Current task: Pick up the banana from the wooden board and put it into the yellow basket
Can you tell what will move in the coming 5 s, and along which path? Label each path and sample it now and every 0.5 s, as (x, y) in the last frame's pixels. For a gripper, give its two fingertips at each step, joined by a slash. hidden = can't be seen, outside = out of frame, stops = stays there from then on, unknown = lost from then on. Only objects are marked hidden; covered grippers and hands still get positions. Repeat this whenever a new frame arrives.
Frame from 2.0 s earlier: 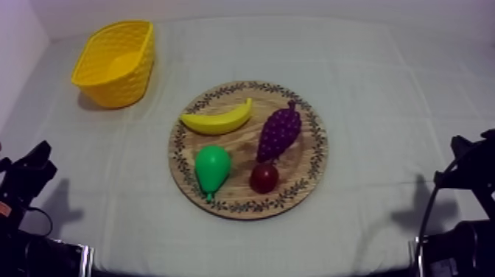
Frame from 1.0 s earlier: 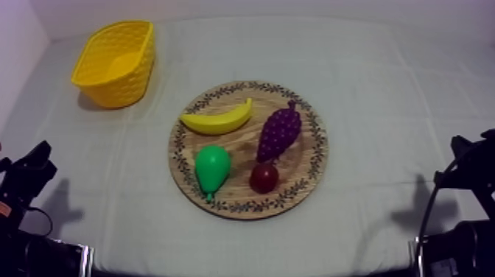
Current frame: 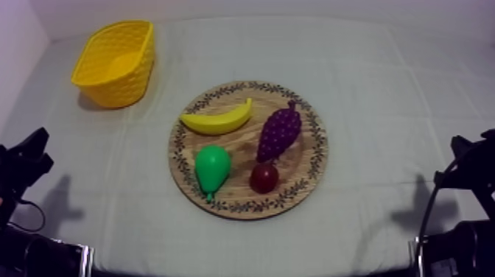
robot's left gripper: (46, 133)/(46, 133) (49, 75)/(49, 75) (95, 19)/(95, 19) (153, 16)/(153, 16) (177, 59)/(177, 59) (176, 94)/(177, 96) (163, 83)/(184, 112) (172, 85)/(194, 118) (192, 104)/(211, 135) (212, 111)/(230, 139) (218, 102)/(234, 128)

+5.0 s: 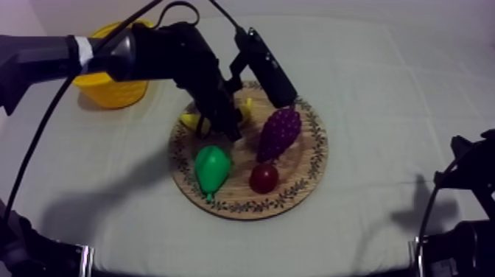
yellow toy banana: (217, 121) (216, 126) (207, 111) (189, 67) (137, 28) (111, 37) (111, 56) (109, 63) (111, 71) stops
robot's left gripper: (218, 102)/(234, 128) (218, 116)/(231, 136) (216, 120)/(226, 134) (198, 73)/(209, 85) (143, 13)/(155, 22) (105, 29)/(118, 35) (113, 50)/(126, 54) (111, 57)/(126, 61) (110, 49)/(122, 52) (84, 66)/(89, 66) (46, 118)/(47, 118)

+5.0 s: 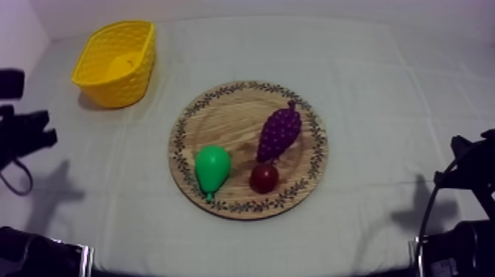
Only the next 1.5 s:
robot's left gripper: (46, 118)/(47, 118) (48, 149)/(48, 149) (54, 147)/(54, 147) (54, 146)/(54, 146)

